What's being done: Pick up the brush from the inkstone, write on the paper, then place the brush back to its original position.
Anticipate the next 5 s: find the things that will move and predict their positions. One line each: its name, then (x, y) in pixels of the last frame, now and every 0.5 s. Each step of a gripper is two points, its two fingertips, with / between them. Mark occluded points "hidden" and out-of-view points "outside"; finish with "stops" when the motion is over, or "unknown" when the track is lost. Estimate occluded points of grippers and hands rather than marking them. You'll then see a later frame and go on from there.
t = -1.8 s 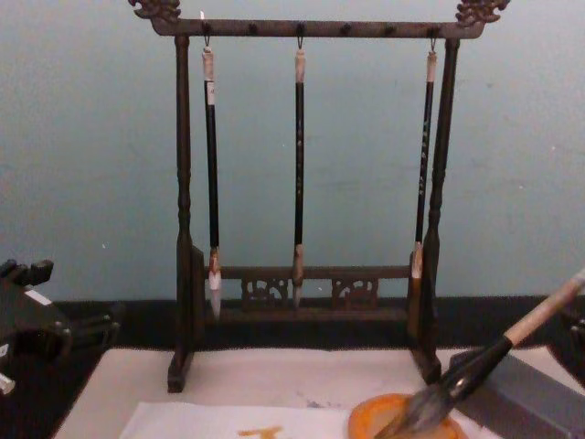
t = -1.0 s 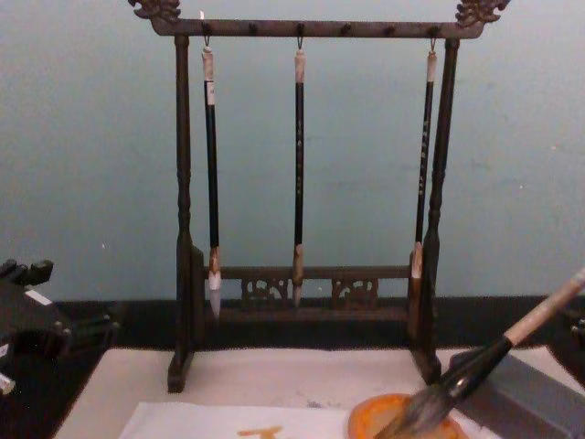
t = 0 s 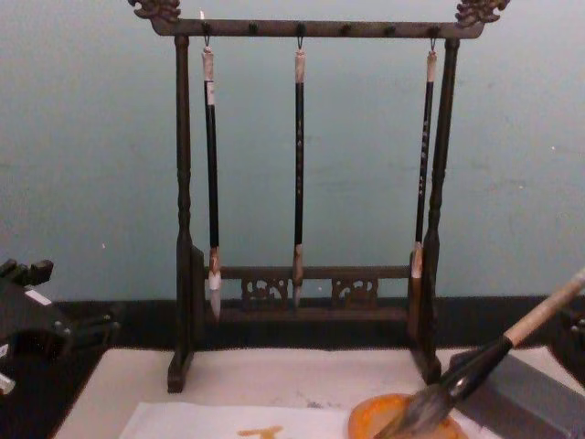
robot's right gripper: (566, 311)/outside (566, 311)/outside (566, 311)/outside (566, 311)/outside (565, 310)/outside (561, 301)/outside (561, 272)/outside (557, 270)/outside (537, 275)/(581, 325) (526, 268)/(565, 318) (516, 279)/(556, 329)

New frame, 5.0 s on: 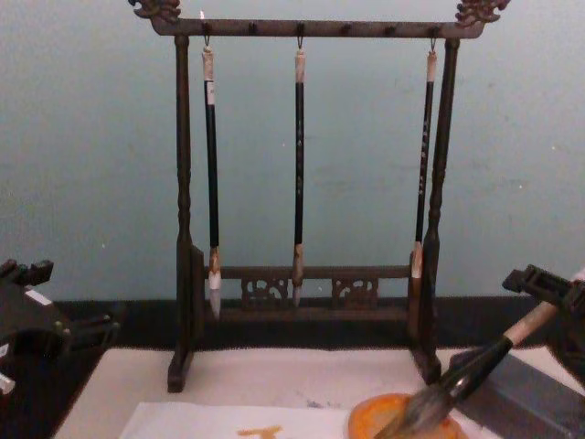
large calligraphy brush with wooden handle: (484, 358) (484, 358) (484, 358) (484, 358) (483, 350) (474, 309) (465, 269) (435, 244) (372, 245) (324, 262) (292, 284)
robot's right gripper: (516, 279)/(556, 329) (515, 278)/(555, 328) (521, 287)/(547, 319) (533, 299)/(540, 309) (533, 300)/(541, 309) (528, 267)/(536, 276) (510, 200)/(518, 208) (455, 155)/(464, 160) (380, 163)/(390, 164) (325, 181)/(335, 180) (291, 203)/(301, 201)

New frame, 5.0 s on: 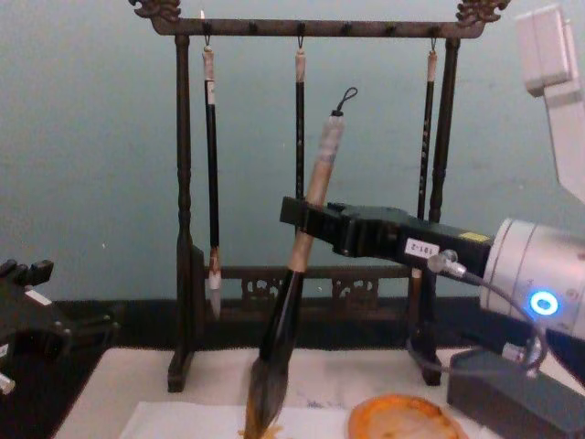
large calligraphy brush with wooden handle: (292, 284) (278, 292) (272, 306) (274, 312) (283, 315) (295, 316) (308, 317) (321, 312) (336, 304) (364, 251) (422, 231)
robot's right gripper: (291, 203)/(301, 201) (276, 208)/(287, 207) (269, 223)/(280, 221) (271, 232)/(281, 230) (276, 232)/(286, 230) (289, 234)/(299, 231) (303, 233)/(313, 230) (318, 230)/(328, 227) (334, 225)/(344, 222) (362, 178)/(372, 176) (447, 126)/(457, 129)

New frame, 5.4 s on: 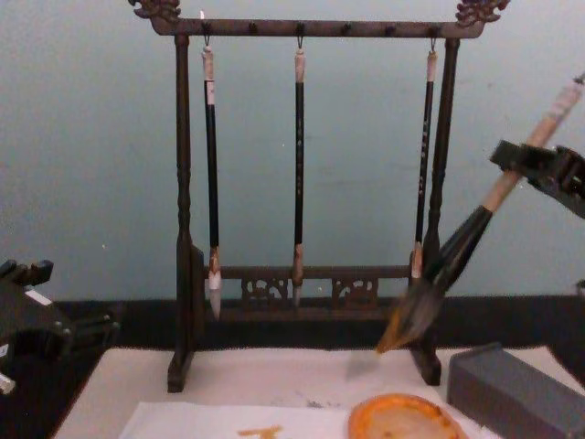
large calligraphy brush with wooden handle: (474, 224) (492, 272) (488, 304) (486, 318) (482, 332) (479, 337) (477, 339) (477, 339) (479, 342) (482, 348) (483, 350)
robot's right gripper: (506, 151)/(514, 157) (532, 200)/(538, 208) (529, 236)/(535, 245) (527, 254)/(533, 264) (523, 269)/(528, 278) (522, 275)/(527, 285) (519, 277)/(525, 286) (518, 279)/(524, 288) (515, 274)/(524, 290) (506, 261)/(530, 301) (504, 256)/(534, 306)

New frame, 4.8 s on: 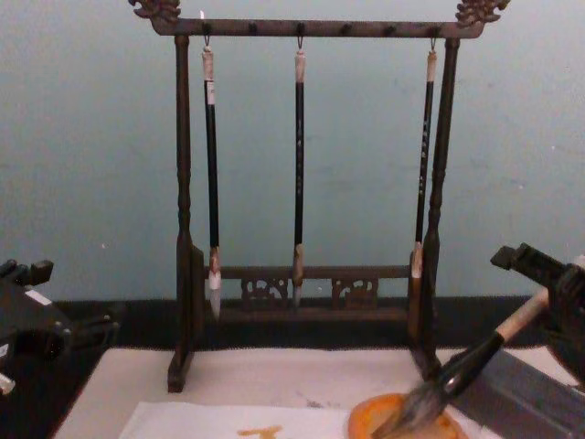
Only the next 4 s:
robot's right gripper: (504, 256)/(534, 306) (504, 256)/(534, 306) (517, 263)/(547, 315) (545, 274)/(583, 323) (511, 259)/(570, 281) (491, 284)/(563, 278) (487, 293)/(560, 281) stops

